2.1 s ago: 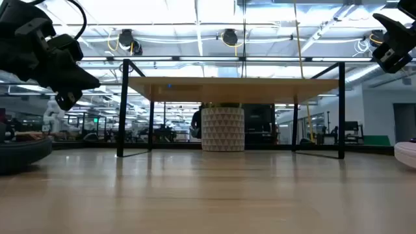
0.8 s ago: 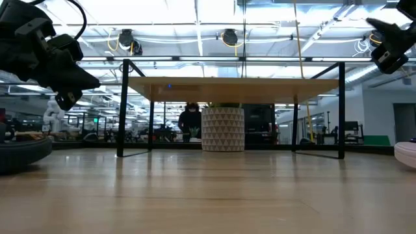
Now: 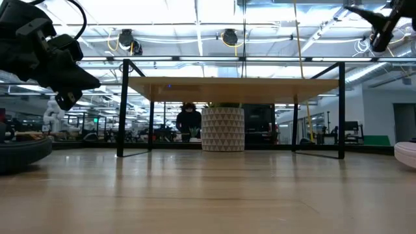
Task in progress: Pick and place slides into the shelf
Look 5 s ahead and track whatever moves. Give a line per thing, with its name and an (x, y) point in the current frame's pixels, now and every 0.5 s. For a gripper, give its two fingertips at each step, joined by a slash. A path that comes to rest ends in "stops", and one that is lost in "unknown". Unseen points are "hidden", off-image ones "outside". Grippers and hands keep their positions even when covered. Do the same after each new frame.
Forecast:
robot's left gripper: (99, 74)/(98, 72) outside outside outside outside outside outside outside outside outside outside
robot's right gripper: outside/(344, 5) outside outside outside outside outside stops

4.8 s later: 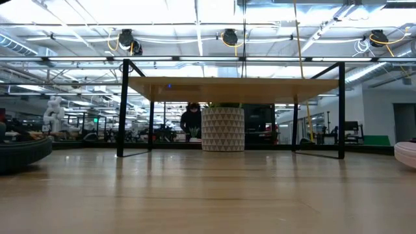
black slide sandal: hidden hidden hidden hidden (44, 137) (49, 135) (38, 101) hidden hidden (199, 8) (185, 29)
black slide sandal: (16, 153) (16, 153) (16, 153) (22, 153) (27, 152) (29, 152) (25, 153) stops
robot's left gripper: outside outside outside outside outside outside outside outside outside (194, 13)/(194, 13) (174, 35)/(174, 35)

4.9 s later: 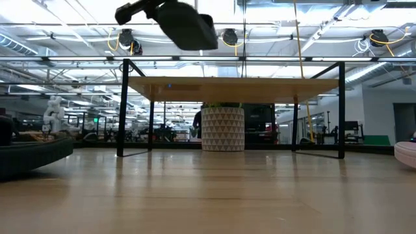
black slide sandal: (187, 26) (176, 42) (169, 54) (167, 59) (163, 62) (161, 63) (160, 65) stops
robot's left gripper: (178, 33)/(178, 33) (165, 43)/(165, 43) (158, 56)/(159, 56) (157, 59)/(157, 59) (154, 64)/(154, 64) (150, 65)/(151, 65) (147, 66)/(154, 66) stops

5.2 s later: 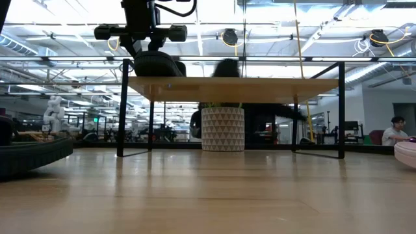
robot's left gripper: (145, 65)/(152, 66) (146, 60)/(153, 60) (154, 49)/(161, 47) (167, 15)/(175, 10) outside outside outside outside outside outside outside

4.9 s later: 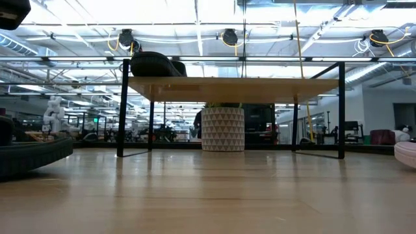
black slide sandal: (25, 153) (27, 148) (26, 148) (28, 152) (29, 153) (33, 149) (38, 145) (39, 142) (38, 129) (63, 60) (155, 14)

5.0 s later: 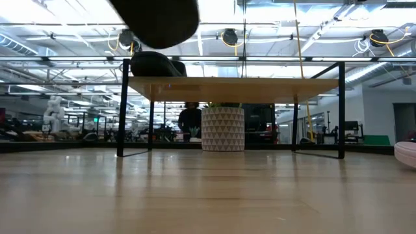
black slide sandal: (155, 14) (208, 11) (219, 29) (215, 48) (214, 60) (208, 66) stops
robot's left gripper: outside outside (220, 17)/(220, 17) (213, 37)/(213, 37) (211, 52)/(211, 52) (206, 56)/(206, 56) (204, 59)/(204, 59) (199, 59)/(199, 59) (198, 58)/(198, 60) (199, 56)/(199, 60) (202, 46)/(202, 52)

